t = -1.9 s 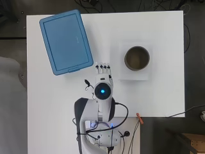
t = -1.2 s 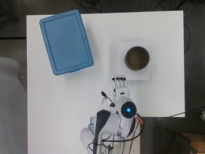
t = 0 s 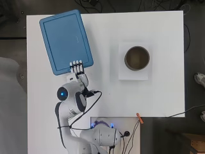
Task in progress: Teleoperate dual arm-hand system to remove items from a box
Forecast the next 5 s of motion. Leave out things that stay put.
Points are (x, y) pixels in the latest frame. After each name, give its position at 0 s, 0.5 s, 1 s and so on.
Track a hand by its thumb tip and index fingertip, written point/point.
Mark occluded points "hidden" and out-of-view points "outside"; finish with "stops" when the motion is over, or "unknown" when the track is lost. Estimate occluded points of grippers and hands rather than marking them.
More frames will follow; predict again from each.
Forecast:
blue plastic lid: (66, 42) (66, 42) (67, 41) (66, 39) (62, 35) (54, 22) (53, 19) (53, 19) (49, 5) hidden hidden
white five-fingered robot hand: (73, 73)/(71, 63) (69, 70)/(65, 61) (70, 64)/(69, 55) (70, 60)/(71, 51) (64, 57)/(62, 51) (54, 50)/(50, 47) (59, 59)/(60, 55) (67, 59)/(71, 52) (61, 40)/(64, 28) (65, 48)/(66, 39) (67, 48)/(68, 40)

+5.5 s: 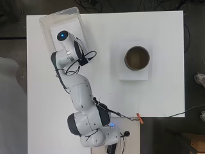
red and white snack packet: hidden hidden (103, 70) (118, 63) (133, 56) stops
white five-fingered robot hand: (69, 47)/(70, 40) (64, 47)/(65, 38) (104, 71)/(105, 61) (119, 65)/(120, 57) (133, 60)/(135, 52) (125, 58)/(131, 46) (117, 56)/(128, 40) (102, 56)/(118, 45) (93, 63)/(105, 47) (92, 61)/(104, 44) (88, 65)/(102, 42)

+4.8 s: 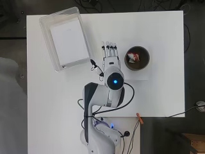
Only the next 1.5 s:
white five-fingered robot hand: (91, 60)/(103, 42) (84, 72)/(101, 42) stops

